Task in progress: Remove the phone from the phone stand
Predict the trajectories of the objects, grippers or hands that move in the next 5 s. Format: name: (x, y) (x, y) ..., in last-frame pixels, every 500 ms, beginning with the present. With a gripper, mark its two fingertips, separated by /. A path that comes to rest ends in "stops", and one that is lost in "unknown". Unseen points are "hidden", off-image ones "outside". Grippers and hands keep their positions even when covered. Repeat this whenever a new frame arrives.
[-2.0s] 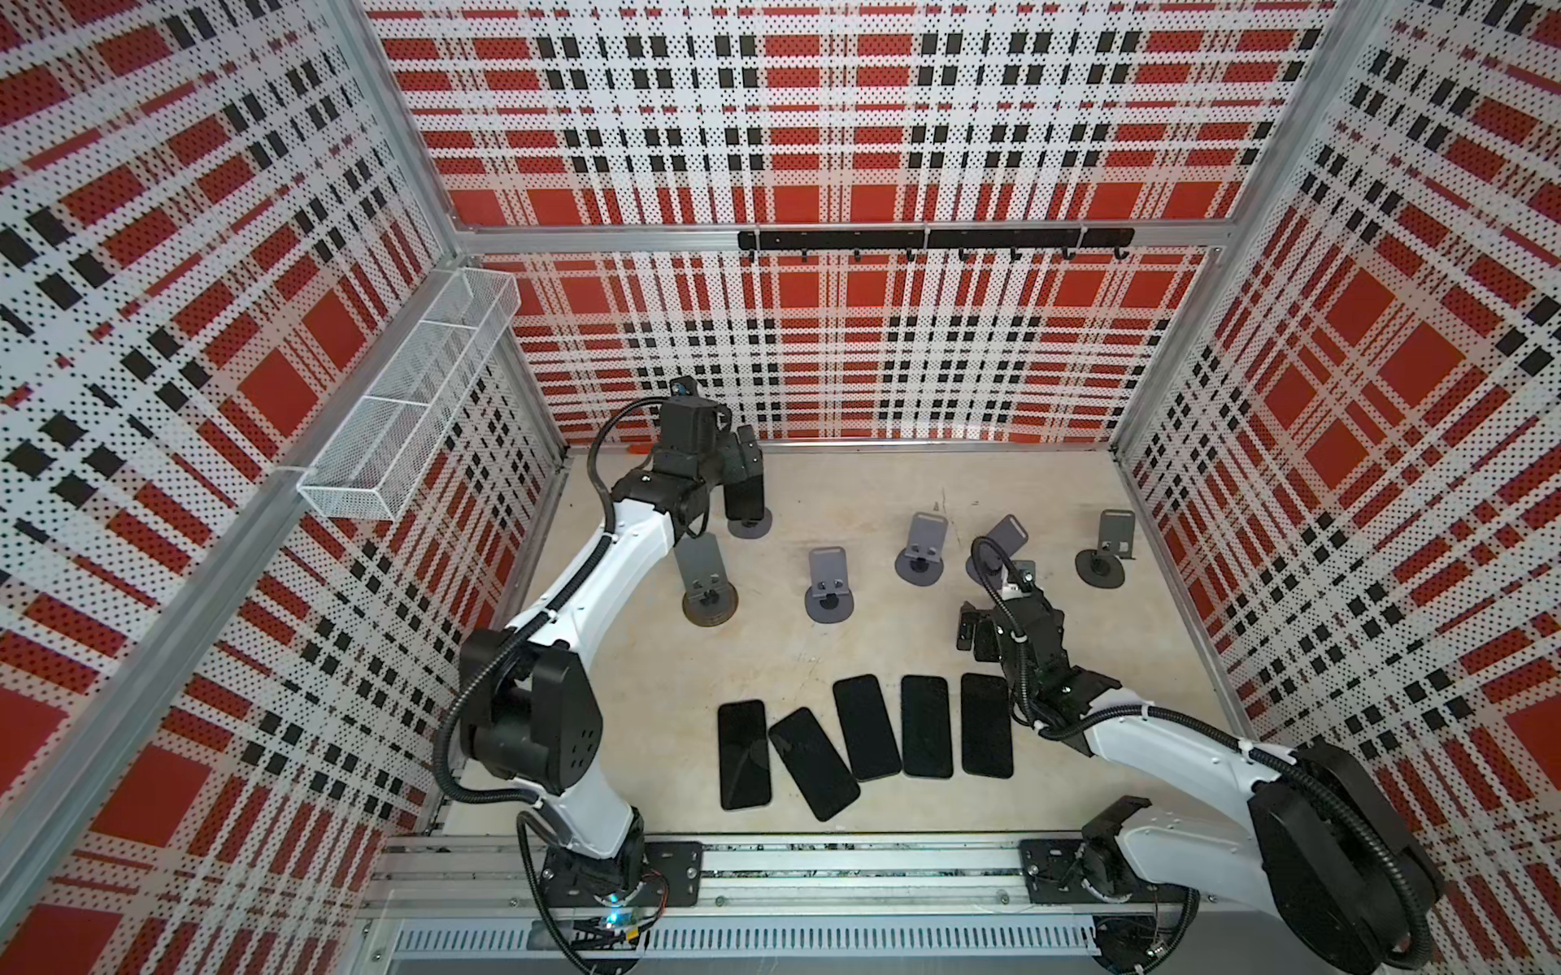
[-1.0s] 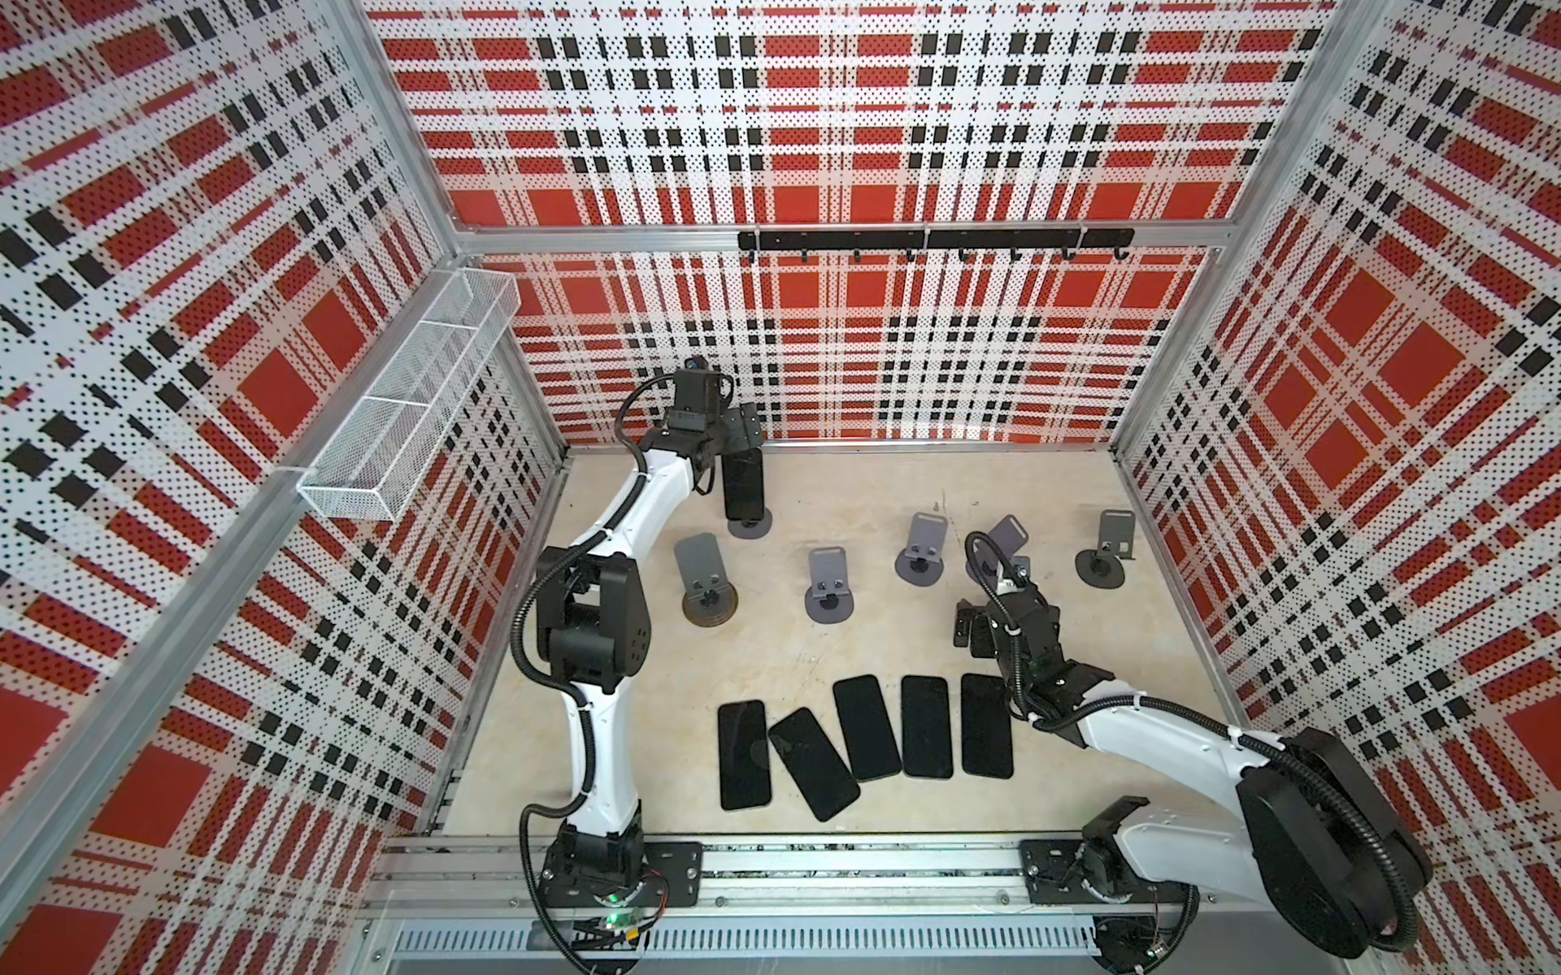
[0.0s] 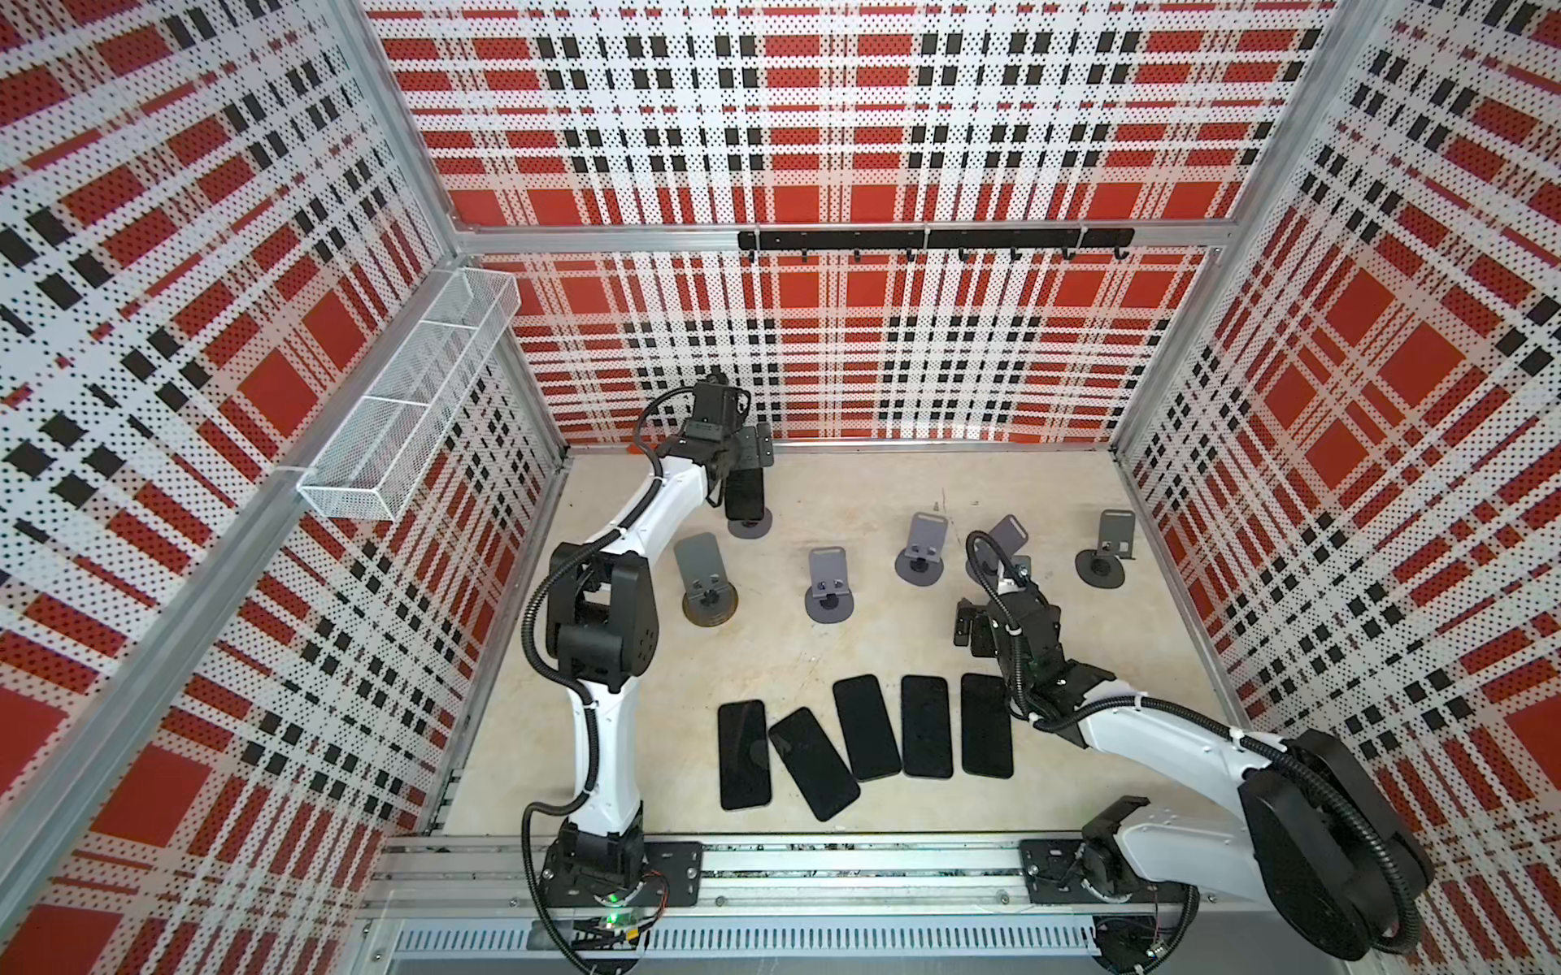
black smartphone: (744, 483) (745, 483) (749, 483) (749, 483) (749, 483) (749, 483) (749, 483) (747, 485) (744, 479) (751, 499) (759, 526)
robot's left gripper: (713, 446)/(767, 441) (724, 448)/(776, 444) (721, 452)/(772, 448) (724, 456)/(769, 452) (724, 460)/(768, 456) (724, 462)/(766, 458) (724, 462)/(765, 457) (719, 467)/(760, 462) (715, 459)/(757, 453) (710, 448)/(755, 440) (732, 500)/(777, 497)

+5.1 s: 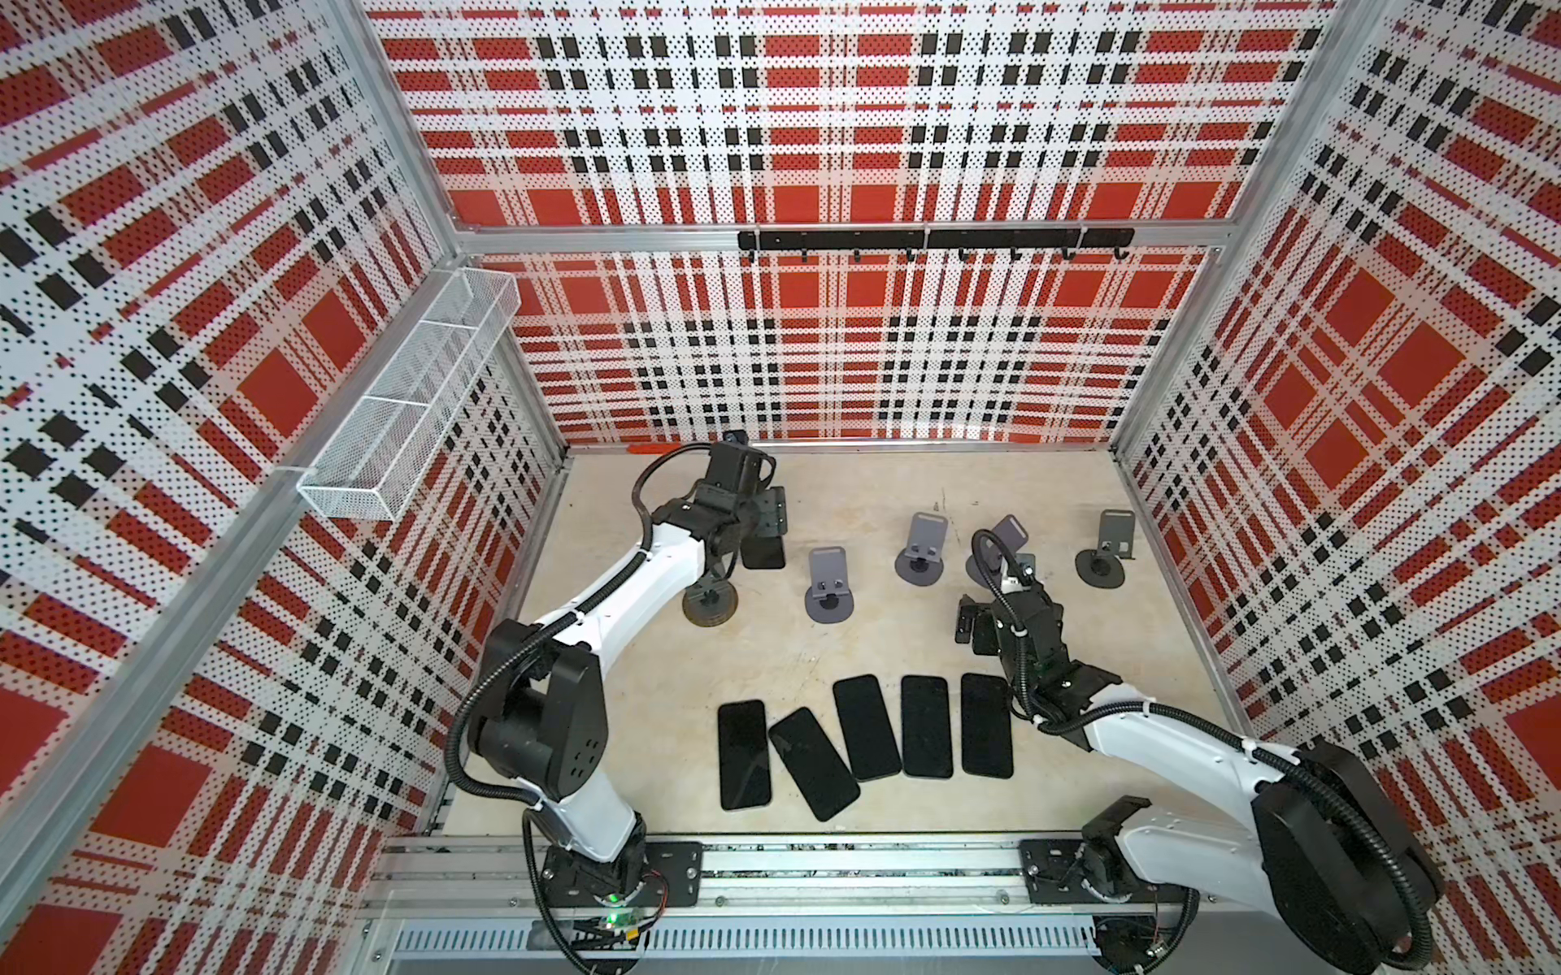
black smartphone: (761, 531) (759, 581) (763, 613) (768, 629) (768, 643) stops
robot's left gripper: (736, 509)/(781, 506) (734, 558)/(779, 556) (747, 587)/(791, 585) (752, 597)/(795, 596) (751, 612)/(794, 612) (747, 628)/(790, 629) (749, 627)/(791, 629) (752, 624)/(794, 626) (751, 623)/(797, 624) (751, 592)/(799, 590) (681, 559)/(743, 549)

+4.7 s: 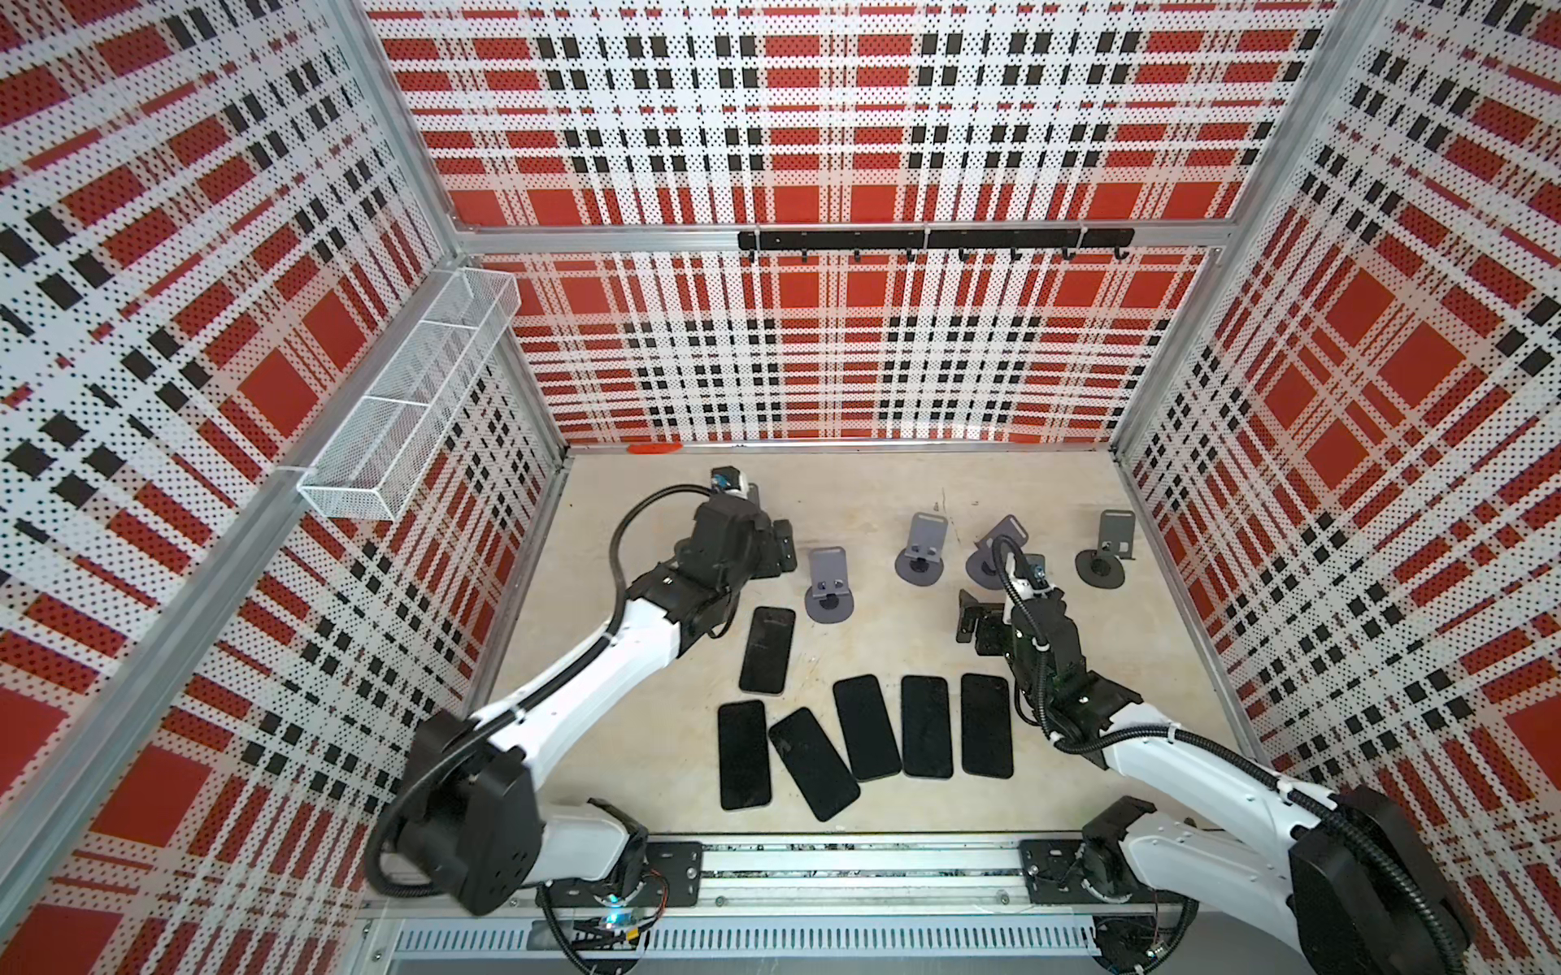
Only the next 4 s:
robot's left gripper: (736, 538)/(790, 532) (649, 586)/(714, 571) (586, 602)/(652, 580) (587, 588)/(651, 577) (603, 566)/(664, 557) stops
robot's right gripper: (961, 594)/(1024, 594) (966, 597)/(1032, 591) (1044, 576)/(1112, 591) (1028, 576)/(1094, 581) (1034, 568)/(1101, 572) (1017, 588)/(1079, 586) (1021, 568)/(1083, 570) stops

